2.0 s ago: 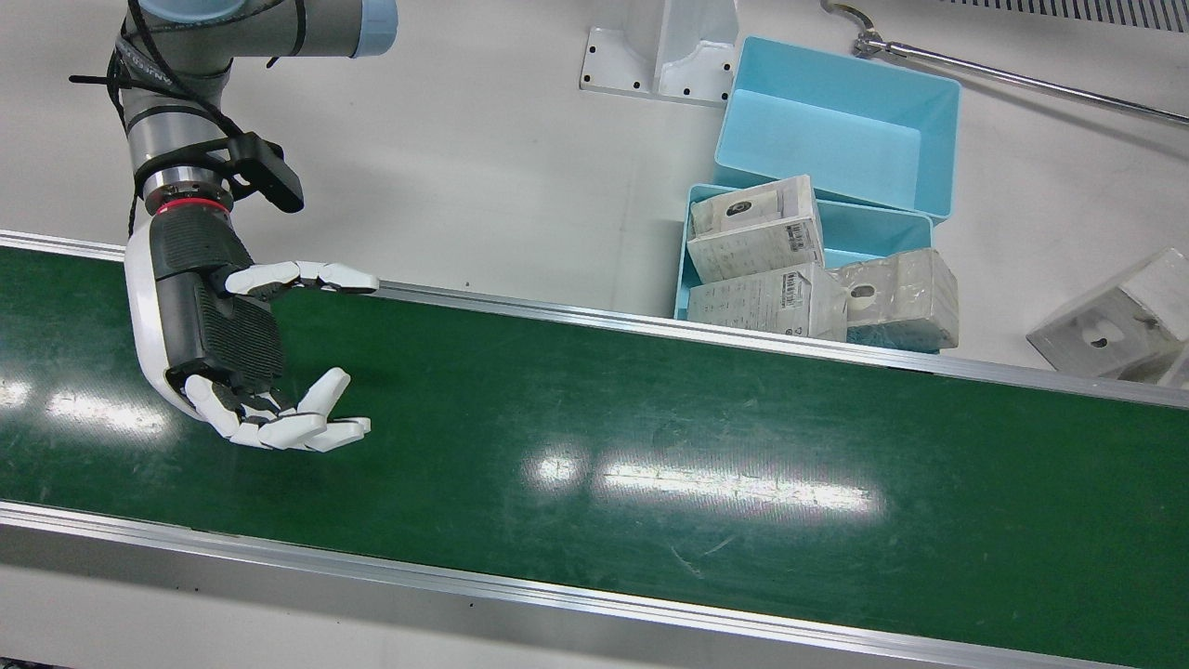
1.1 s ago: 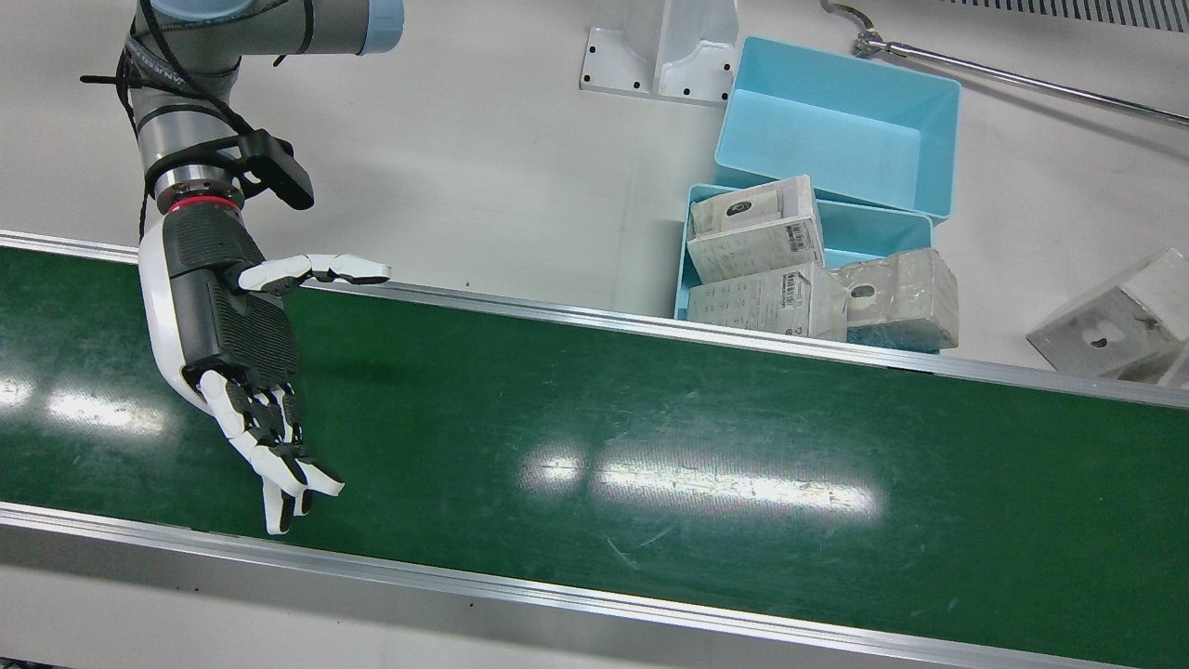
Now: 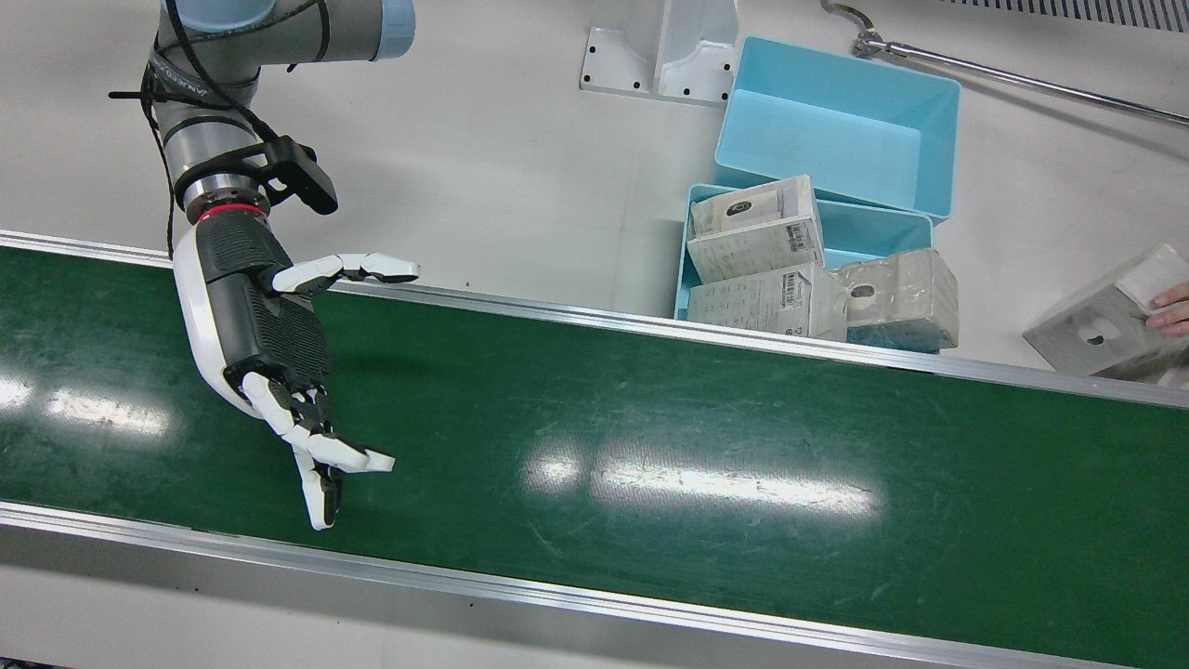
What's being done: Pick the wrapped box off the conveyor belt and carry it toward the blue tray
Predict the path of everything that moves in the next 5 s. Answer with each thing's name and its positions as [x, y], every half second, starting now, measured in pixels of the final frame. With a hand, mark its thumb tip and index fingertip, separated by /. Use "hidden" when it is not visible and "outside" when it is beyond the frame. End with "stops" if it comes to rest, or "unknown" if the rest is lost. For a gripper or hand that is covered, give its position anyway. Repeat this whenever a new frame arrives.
large plastic-wrapped box: [1117, 320] [1167, 263] hidden hidden hidden [1187, 498] [1184, 506] [1178, 509] [1169, 497] [1152, 489] [1129, 484]
five-fingered robot hand: [418, 271]/[392, 463] [401, 274]/[367, 472] [394, 275]/[348, 480] [388, 275]/[329, 487] [385, 271]/[322, 496] [391, 277]/[352, 492] [396, 278]/[367, 483] [401, 278]/[375, 478] [404, 280]/[380, 479] [410, 284]/[389, 482] [418, 289]/[399, 485]

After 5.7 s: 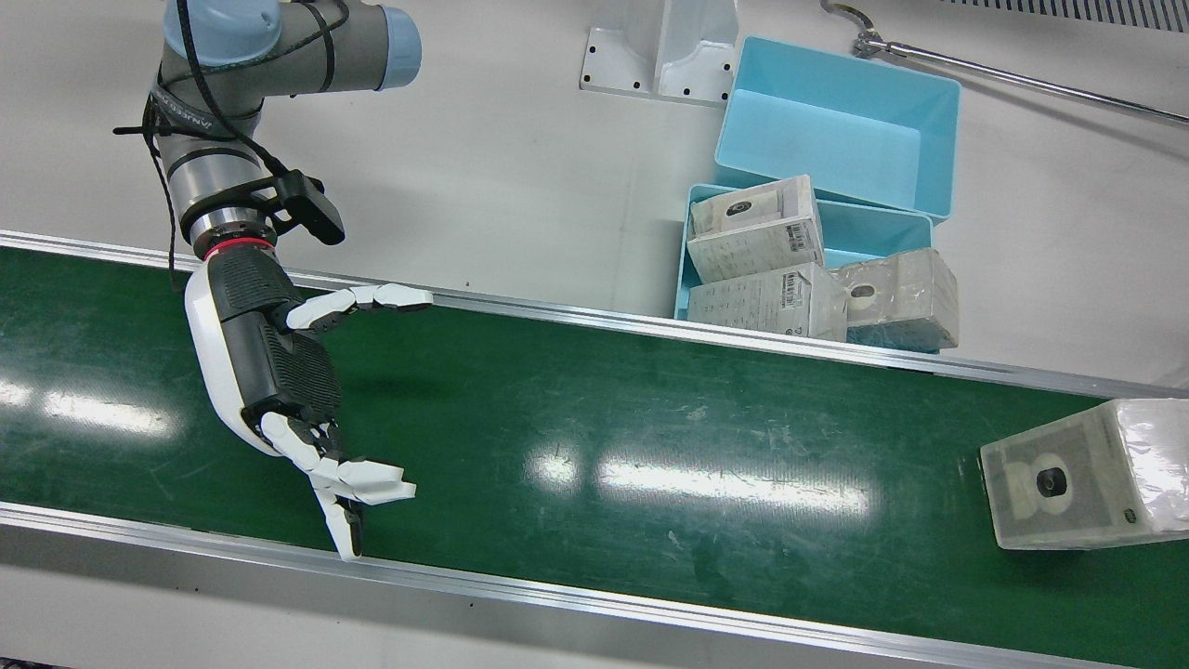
large plastic-wrapped box: [1096, 476] [1069, 470] [1043, 465] [1006, 459] [968, 453] [929, 448] [890, 443] [852, 437] [814, 432] [776, 426] [739, 421]
five-fingered robot hand: [431, 297]/[414, 491] [433, 300]/[416, 490] [435, 303]/[418, 489] [427, 282]/[416, 490] [425, 274]/[416, 492] [433, 285]/[421, 496] [438, 293]/[424, 496] [439, 299]/[424, 494] [439, 306]/[425, 493] [442, 307]/[430, 491] [449, 306]/[437, 490]

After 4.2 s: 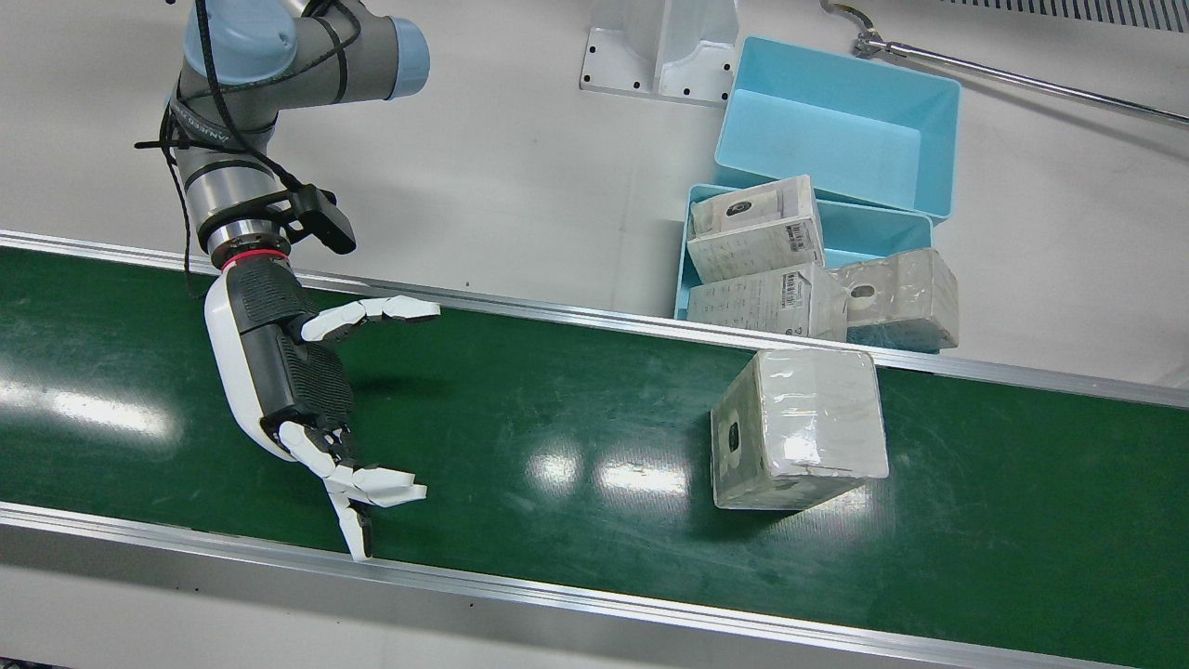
large plastic-wrapped box: [797, 429] [760, 424] [723, 418] [684, 413] [645, 408] [605, 402] [572, 394] [550, 382] [529, 371] [555, 327] [669, 222]
five-fingered robot hand: [439, 308]/[425, 492] [445, 307]/[433, 491] [451, 305]/[440, 489] [459, 305]/[453, 481] [465, 303]/[464, 476] [467, 293]/[462, 490] [470, 287]/[467, 484] [474, 288]/[485, 447] [478, 289]/[503, 410] [524, 249]/[556, 359] [646, 135]/[671, 280]

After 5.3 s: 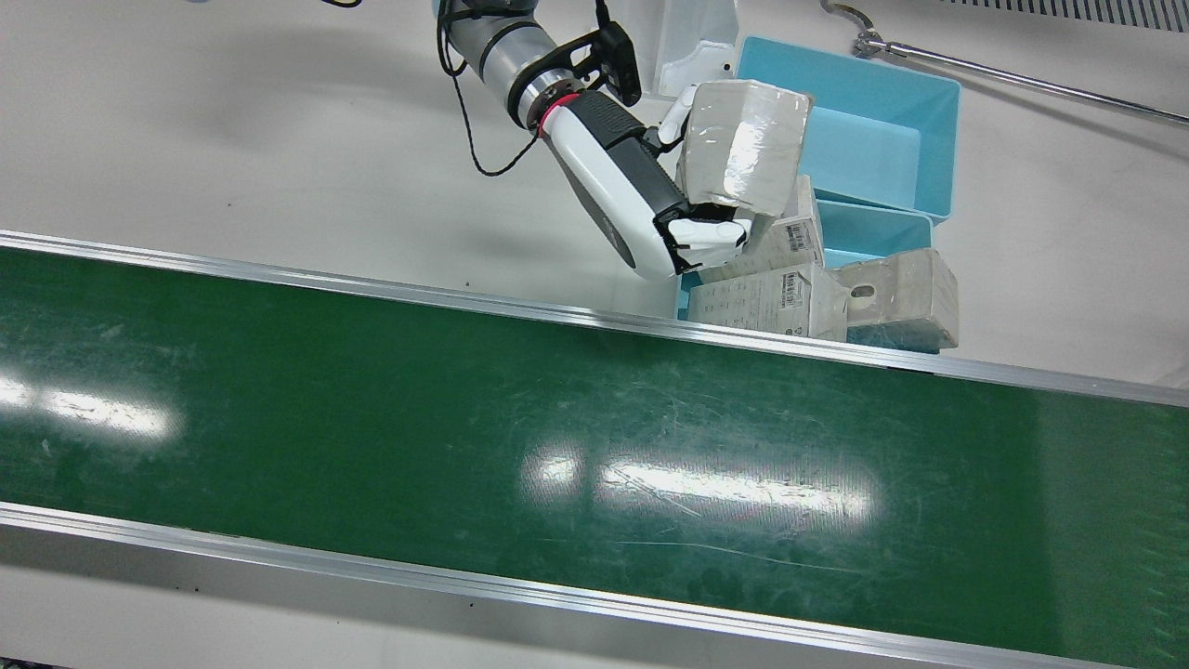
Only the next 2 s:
large plastic-wrapped box: [743, 152] [833, 173] [888, 177] [919, 167] [854, 200]
five-fingered robot hand: [726, 59]/[747, 229] [808, 104]/[838, 240] [863, 117]/[896, 242] [899, 108]/[930, 236] [852, 80]/[918, 247]

